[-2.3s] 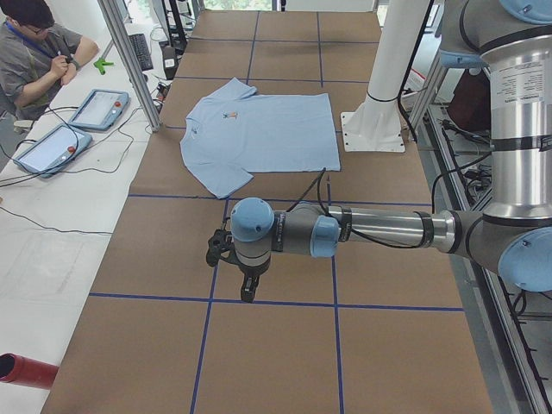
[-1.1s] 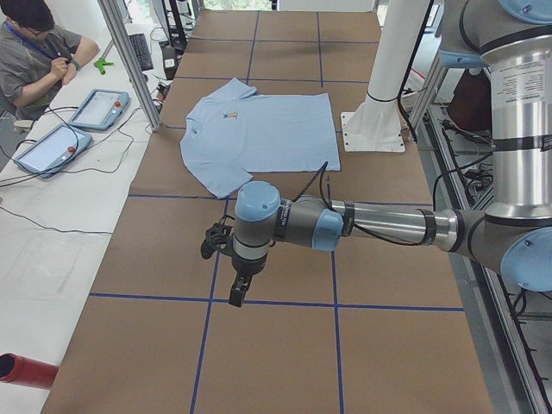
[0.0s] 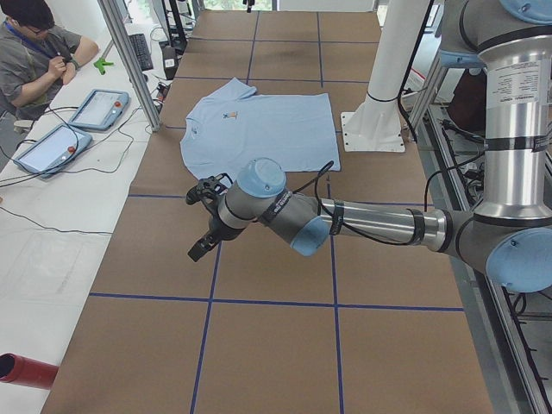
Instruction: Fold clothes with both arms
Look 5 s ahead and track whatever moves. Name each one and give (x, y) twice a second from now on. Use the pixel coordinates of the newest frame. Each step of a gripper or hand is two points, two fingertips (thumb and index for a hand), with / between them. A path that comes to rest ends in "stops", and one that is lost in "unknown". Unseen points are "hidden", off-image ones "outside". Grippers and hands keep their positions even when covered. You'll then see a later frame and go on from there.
robot's left gripper: (196, 259)/(220, 239) (186, 242)/(212, 225) (185, 239)/(212, 223) (186, 238)/(212, 222) (186, 238)/(212, 222) (186, 238)/(212, 222) (186, 238)/(212, 221) (186, 239)/(212, 222) (186, 239)/(212, 222) (188, 233)/(214, 217) (194, 211)/(212, 191)
robot's right gripper: (249, 15)/(245, 7) (231, 45)/(230, 38) (229, 75)/(229, 69) (233, 82)/(233, 77) (234, 83)/(234, 78) (233, 82)/(234, 81) (230, 81)/(230, 80) (229, 88)/(229, 88) (234, 100)/(234, 100) (232, 104)/(234, 96) (221, 75)/(223, 65)

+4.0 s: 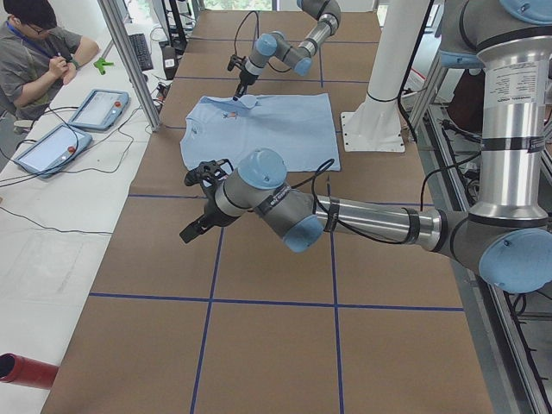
hand on the left: (64, 58)/(67, 64) (64, 57)/(67, 64) (64, 57)/(67, 64) (64, 57)/(68, 64) (67, 57)/(71, 62) (67, 58)/(70, 63) (67, 58)/(70, 64) (66, 59)/(69, 65) (68, 58)/(72, 64) (72, 58)/(76, 63) (75, 57)/(81, 62)
robot's left gripper: (186, 239)/(212, 222) (188, 232)/(214, 216) (194, 210)/(212, 190) (200, 190)/(205, 174) (206, 191)/(209, 178) (210, 197)/(213, 185) (217, 198)/(219, 188) (219, 196)/(220, 190) (217, 178)/(218, 178) (224, 154)/(224, 154) (223, 150)/(223, 149)
robot's right gripper: (234, 101)/(235, 101) (232, 103)/(234, 96) (221, 74)/(223, 63) (220, 30)/(218, 22) (223, 17)/(221, 11) stops

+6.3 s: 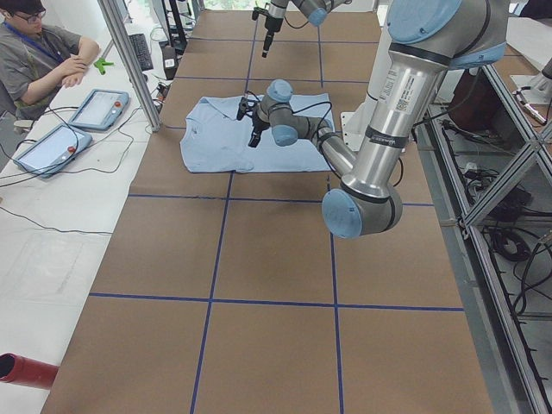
hand on the left: (80, 59)/(87, 66) (80, 59)/(87, 66) (80, 59)/(86, 66) (79, 59)/(86, 66) (78, 59)/(85, 66) (78, 59)/(85, 66) (74, 58)/(80, 65) (71, 57)/(75, 64) stops
robot's left gripper: (249, 146)/(254, 128) (288, 155)/(289, 136) (324, 163)/(321, 149) (336, 169)/(332, 156) (337, 172)/(333, 159) (338, 170)/(335, 160) (338, 168)/(336, 163) (337, 164)/(337, 164) (335, 157)/(335, 157) (331, 154)/(331, 154) (330, 153)/(330, 153)
robot's right gripper: (263, 58)/(265, 51) (296, 73)/(300, 68) (307, 78)/(311, 74) (308, 79)/(312, 74) (308, 79)/(313, 75) (309, 79)/(313, 75) (309, 80)/(313, 75) (311, 82)/(315, 78) (316, 87)/(320, 83) (322, 91)/(326, 88) (325, 94)/(327, 91)

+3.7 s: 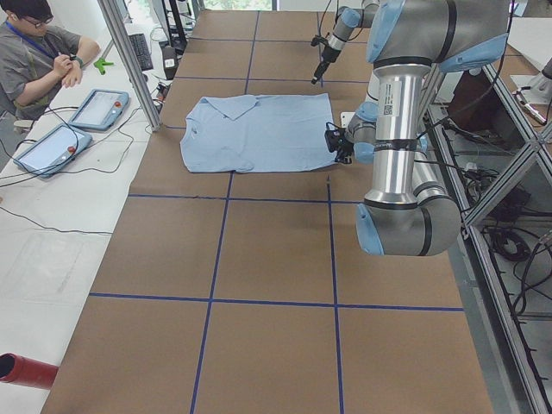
light blue t-shirt: (259, 135) (258, 134) (258, 134) (258, 134) (258, 134) (258, 134) (259, 131) (259, 127) (250, 132) (242, 135) (240, 135)
robot's left gripper: (336, 161)/(336, 161) (333, 155)/(333, 155) (330, 154)/(330, 154) (330, 153)/(330, 153) (330, 153)/(330, 153) (330, 152)/(330, 152) (337, 134)/(337, 134) (329, 110)/(329, 109) (282, 114)/(282, 114) (245, 128)/(245, 127) (217, 148)/(217, 148)
robot's right gripper: (312, 85)/(317, 80) (320, 89)/(323, 85) (324, 93)/(327, 89) (325, 97)/(328, 94) (325, 98)/(327, 97) (324, 96)/(324, 95) (327, 77)/(327, 77) (315, 62)/(316, 62) (283, 55)/(283, 55) (247, 68)/(247, 68) (225, 81)/(225, 81)

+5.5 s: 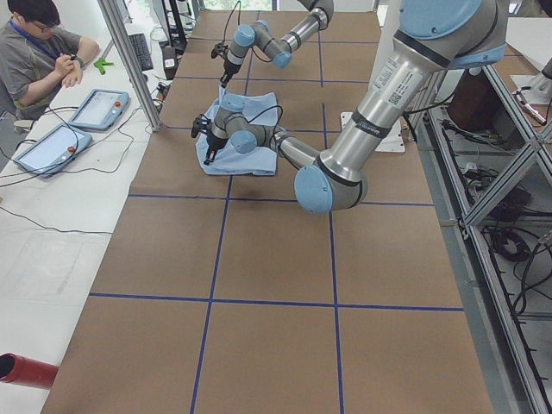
light blue t-shirt: (239, 135) (238, 135) (238, 136) (237, 136) (237, 136) (237, 136) (237, 136) (231, 145) (225, 154) (220, 159) (215, 162)
hand on the left: (70, 56)/(74, 63) (70, 56)/(74, 63) (71, 55)/(75, 63) (72, 54)/(76, 62) (74, 55)/(78, 63) (75, 56)/(80, 63) (77, 57)/(83, 64) (77, 57)/(83, 63) (77, 57)/(83, 63) (68, 51)/(74, 54) (55, 43)/(61, 42)
hand on the right: (66, 77)/(66, 87) (66, 77)/(66, 87) (66, 77)/(66, 87) (66, 77)/(66, 87) (66, 77)/(66, 87) (66, 77)/(66, 87) (66, 78)/(66, 87) (66, 78)/(66, 87) (66, 78)/(66, 87) (61, 66)/(62, 76) (55, 50)/(56, 58)
robot's left gripper: (207, 164)/(207, 164) (205, 165)/(206, 165) (209, 162)/(213, 153) (236, 167)/(244, 151) (261, 173)/(265, 158) (267, 172)/(269, 163) (268, 172)/(269, 166) (262, 176)/(262, 176) (216, 196)/(216, 196) (169, 197)/(169, 197) (162, 192)/(166, 188)

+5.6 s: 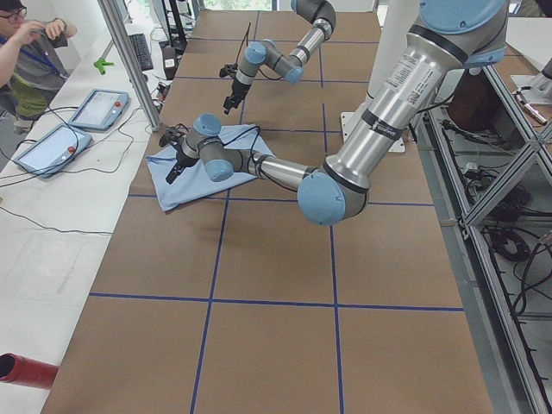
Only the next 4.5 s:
light blue t-shirt: (209, 165) (209, 165) (209, 165) (209, 165) (223, 157) (250, 143) (269, 132) stops
hand on the left: (40, 34)/(45, 27) outside outside outside outside outside (11, 42)/(15, 47) (32, 63)/(36, 70) (42, 73)/(46, 80) (43, 72)/(47, 79)
hand on the right: (47, 30)/(49, 38) outside outside outside outside outside (25, 52)/(32, 63) (36, 81)/(40, 93) (41, 94)/(43, 107) (41, 93)/(43, 106)
robot's left gripper: (170, 182)/(182, 168) (172, 182)/(184, 167) (173, 184)/(185, 169) (173, 184)/(186, 170) (175, 185)/(187, 170) (178, 183)/(190, 168) (179, 181)/(191, 166) stops
robot's right gripper: (226, 115)/(235, 109) (239, 126)/(245, 122) (242, 128)/(247, 125) (246, 128)/(247, 127) (251, 121)/(251, 121) (288, 104)/(288, 104) (310, 103)/(310, 102) (313, 105)/(315, 97) (317, 114)/(315, 102) (318, 117)/(315, 106)

